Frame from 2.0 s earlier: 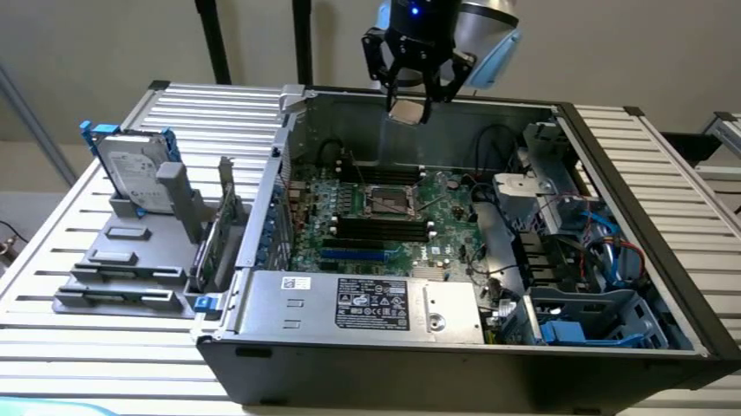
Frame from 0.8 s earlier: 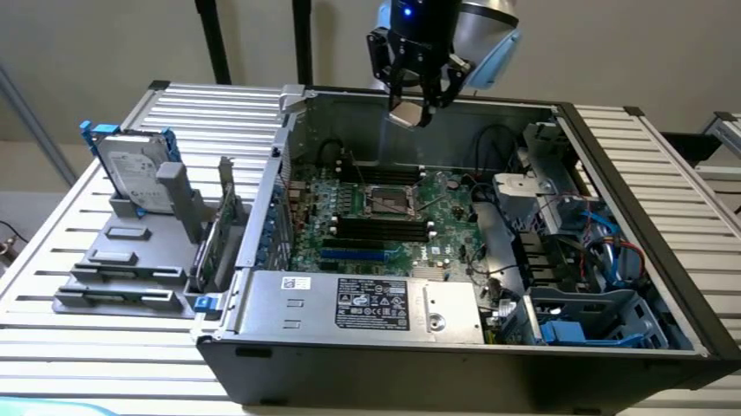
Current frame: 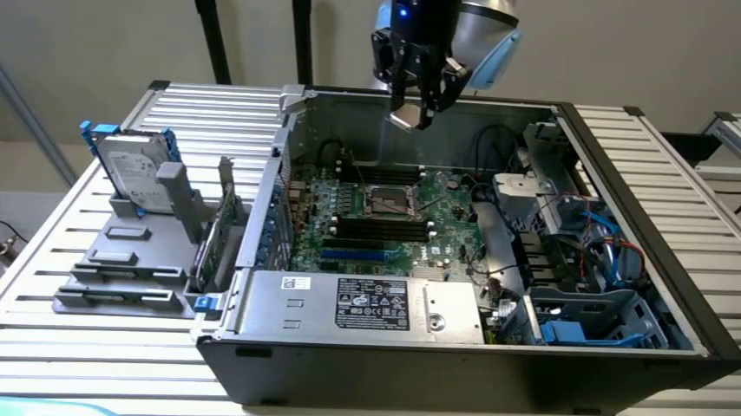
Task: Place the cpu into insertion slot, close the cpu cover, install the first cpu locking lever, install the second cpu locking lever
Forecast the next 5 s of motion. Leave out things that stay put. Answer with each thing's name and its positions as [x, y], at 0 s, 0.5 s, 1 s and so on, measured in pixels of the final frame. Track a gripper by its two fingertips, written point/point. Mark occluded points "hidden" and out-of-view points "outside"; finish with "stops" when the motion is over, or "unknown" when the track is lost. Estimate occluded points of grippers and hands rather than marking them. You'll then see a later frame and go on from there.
silver CPU chip: [408, 117] [408, 119] [409, 120] [410, 122] [411, 124] [411, 126] [412, 129] [413, 132] [413, 134] [413, 138] [411, 141]
gripper: [422, 127]/[398, 112] [422, 129]/[400, 113] [422, 131]/[402, 114] [421, 133]/[403, 116] [420, 135]/[405, 117] [419, 137]/[407, 118] [418, 139]/[408, 121] [417, 142]/[410, 123] [415, 146]/[411, 127] [413, 150]/[411, 131] [411, 156]/[409, 136]

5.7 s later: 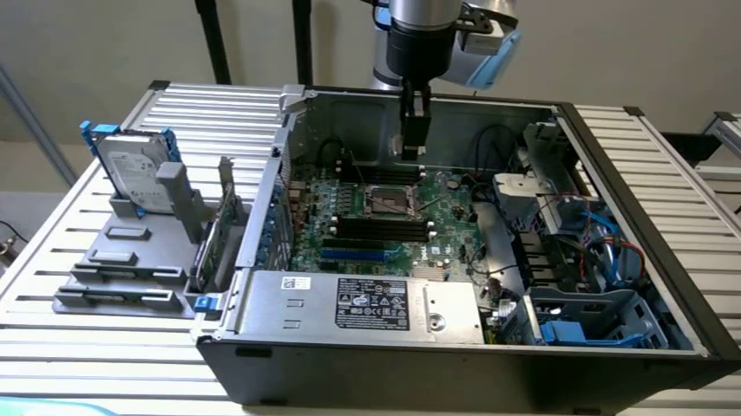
silver CPU chip: [410, 147] [407, 151] [404, 156] [402, 160] [400, 165] [398, 170] [397, 175] [396, 180] [395, 184] [394, 189] [393, 191]
gripper: [409, 159]/[407, 139] [406, 161]/[404, 142] [403, 166]/[402, 147] [401, 171]/[400, 151] [399, 176]/[398, 156] [399, 181]/[397, 161] [398, 185]/[396, 165] [397, 190]/[396, 170] [396, 194]/[395, 174] [395, 198]/[394, 178] [394, 202]/[394, 182]

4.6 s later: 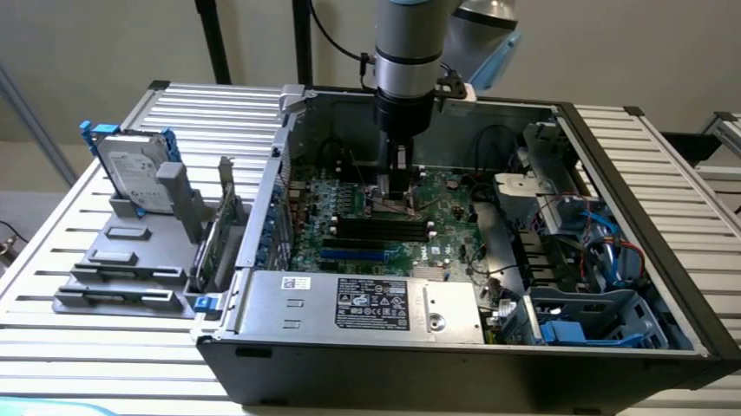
gripper: [395, 199]/[394, 179] [394, 203]/[393, 183] [394, 206]/[393, 186] [393, 208]/[392, 188] stops

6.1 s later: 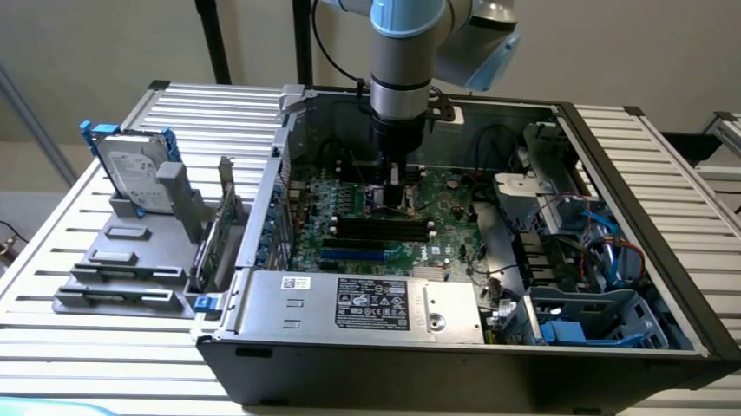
gripper: [389, 213]/[389, 194] [389, 213]/[389, 194] [389, 213]/[389, 194] [389, 213]/[389, 194] [389, 214]/[389, 193] [389, 214]/[389, 192] [390, 209]/[389, 187] [390, 202]/[389, 185] [380, 196]/[380, 187] [367, 190]/[367, 189] [366, 189]/[366, 189]

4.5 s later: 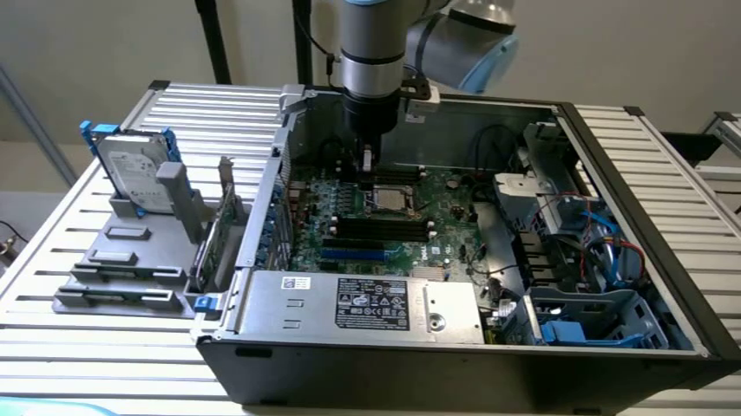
gripper: [367, 190]/[367, 189] [366, 189]/[366, 189] [366, 189]/[366, 189] [366, 189]/[366, 189] [367, 189]/[367, 189] [374, 187]/[374, 186] [380, 181]/[380, 181] [393, 178]/[393, 178] [408, 176]/[408, 176] [423, 173]/[423, 173] [438, 170]/[438, 170]

